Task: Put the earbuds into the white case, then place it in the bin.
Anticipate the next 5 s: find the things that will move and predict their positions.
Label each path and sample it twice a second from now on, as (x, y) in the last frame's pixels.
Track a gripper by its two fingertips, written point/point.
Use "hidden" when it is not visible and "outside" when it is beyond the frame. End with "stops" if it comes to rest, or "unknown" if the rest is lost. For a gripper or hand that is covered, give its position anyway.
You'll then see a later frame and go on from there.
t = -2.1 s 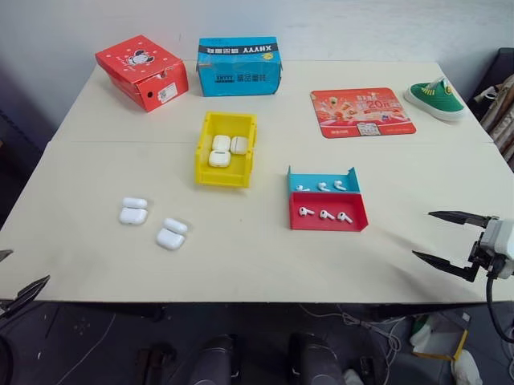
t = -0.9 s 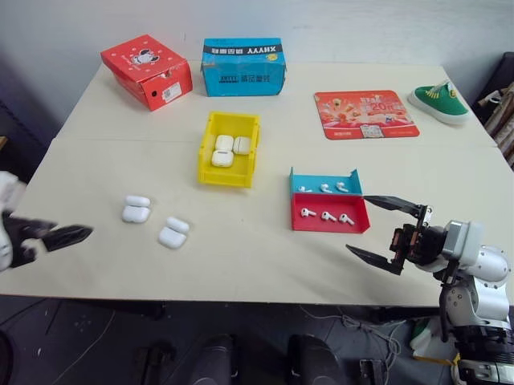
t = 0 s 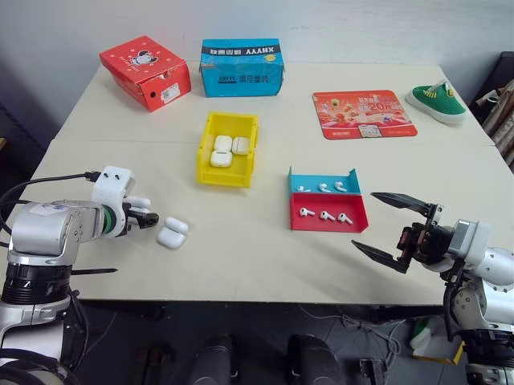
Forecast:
white earbud case: (137, 210) (145, 210) (183, 210) (233, 210) (262, 213) (269, 216) (266, 218) (266, 220) (265, 220) (273, 203) (281, 187)
white earbud: (345, 218) (345, 218) (343, 218) (344, 218) (345, 218) hidden (352, 218) (352, 218) (352, 218) (320, 194) (288, 170)
left gripper: (159, 217)/(149, 210) (160, 217)/(150, 209) (198, 223)/(185, 207) (249, 229)/(231, 202) (278, 236)/(258, 203) (283, 238)/(265, 206) (282, 239)/(263, 208) (280, 241)/(262, 210) (279, 241)/(261, 210) (289, 227)/(269, 196) (299, 213)/(276, 181)
right gripper: (351, 240)/(370, 193) (351, 239)/(371, 193) (374, 240)/(395, 200) (403, 242)/(426, 208) (378, 228)/(393, 200) (340, 220)/(346, 203) (343, 227)/(348, 211) (346, 225)/(350, 212) (348, 222)/(351, 214) (314, 199)/(317, 186) (279, 176)/(283, 157)

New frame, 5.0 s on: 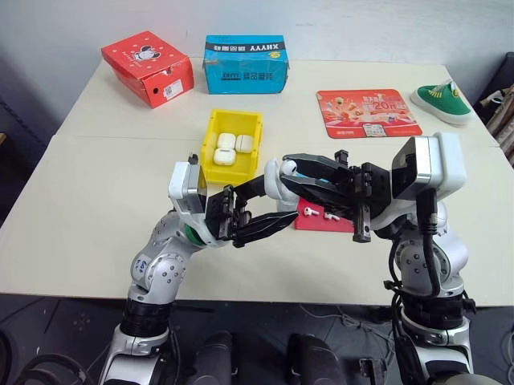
white earbud case: (281, 187) (282, 188) (283, 188) (274, 192) (251, 208) (255, 208) (253, 209) (254, 212) (253, 211) stops
white earbud: (288, 170) (293, 170) (292, 174) (278, 183) (255, 198) (259, 198) (256, 200) (257, 202) (256, 201) stops
white earbud: hidden hidden hidden (325, 187) (313, 184) (323, 186) stops
white earbud: hidden hidden hidden (341, 185) (328, 182) (339, 184) hidden (336, 185) hidden hidden hidden
red and blue tray: (332, 202) (332, 202) (333, 202) (328, 201) (316, 198) (326, 201) stops
left gripper: (299, 213)/(276, 181) (299, 215)/(277, 183) (299, 215)/(278, 183) (289, 217)/(269, 186) (268, 229)/(248, 201) (273, 229)/(252, 201) (271, 231)/(250, 202) (271, 233)/(250, 205) (270, 232)/(249, 204) stops
right gripper: (279, 176)/(283, 157) (285, 175)/(288, 158) (290, 190)/(293, 157) (330, 214)/(341, 165) (421, 226)/(447, 200) (333, 179)/(346, 149) (331, 184)/(337, 168) (332, 188)/(335, 176) (332, 189)/(335, 179) stops

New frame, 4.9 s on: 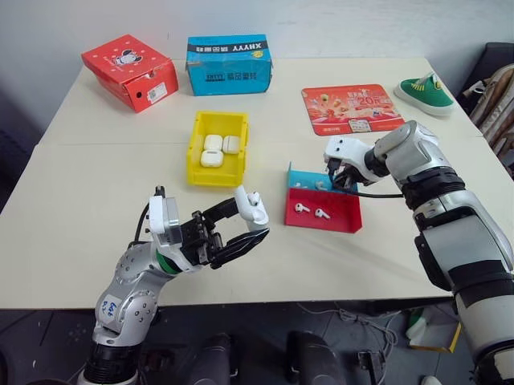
white earbud case: (251, 209) (250, 208) (247, 208) (247, 208) (247, 209) (246, 205) (245, 202) (248, 187) (261, 175) (275, 164) (274, 166)
white earbud: (254, 199) (253, 199) (251, 198) (250, 198) (250, 199) (249, 196) (248, 193) (252, 177) (265, 166) (278, 154) (277, 157)
white earbud: (320, 185) (321, 186) (321, 187) hidden hidden hidden hidden (327, 130) (305, 140) (284, 151) (280, 166)
left gripper: (270, 229)/(247, 202) (268, 229)/(246, 202) (266, 229)/(243, 201) (266, 229)/(243, 201) (265, 229)/(243, 202) (264, 227)/(242, 200) (263, 224)/(240, 197) (267, 209)/(243, 183) (280, 196)/(256, 172) (294, 184)/(269, 160) (294, 186)/(269, 162)
right gripper: (332, 188)/(333, 181) (329, 188)/(332, 180) (317, 185)/(324, 172) (314, 192)/(320, 182) (314, 192)/(318, 185) (316, 171)/(320, 165) (319, 151)/(321, 144) (323, 125)/(322, 119) (301, 135)/(301, 128) (280, 144)/(279, 138) (283, 163)/(280, 153)

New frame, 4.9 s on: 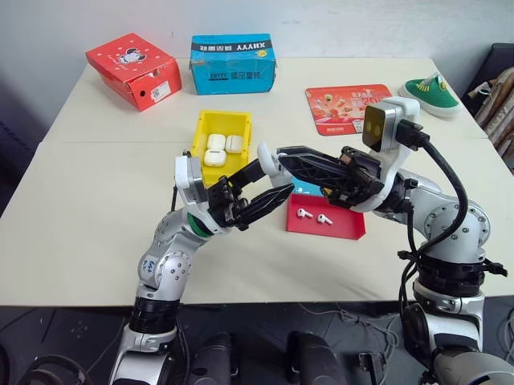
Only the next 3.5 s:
white earbud case: (275, 165) (271, 169) (278, 217) (278, 215) (228, 191) (221, 135) (231, 156) (226, 168)
left gripper: (295, 185)/(270, 162) (289, 188)/(265, 164) (286, 233)/(275, 205) (285, 232)/(275, 202) (237, 206)/(222, 183) (233, 146)/(214, 132) (243, 143)/(219, 128) (172, 202)/(150, 174)
right gripper: (278, 157)/(276, 150) (304, 184)/(296, 165) (285, 192)/(285, 188) (300, 208)/(300, 204) (354, 201)/(373, 179) (382, 213)/(421, 180) (389, 218)/(431, 184) (386, 234)/(413, 195)

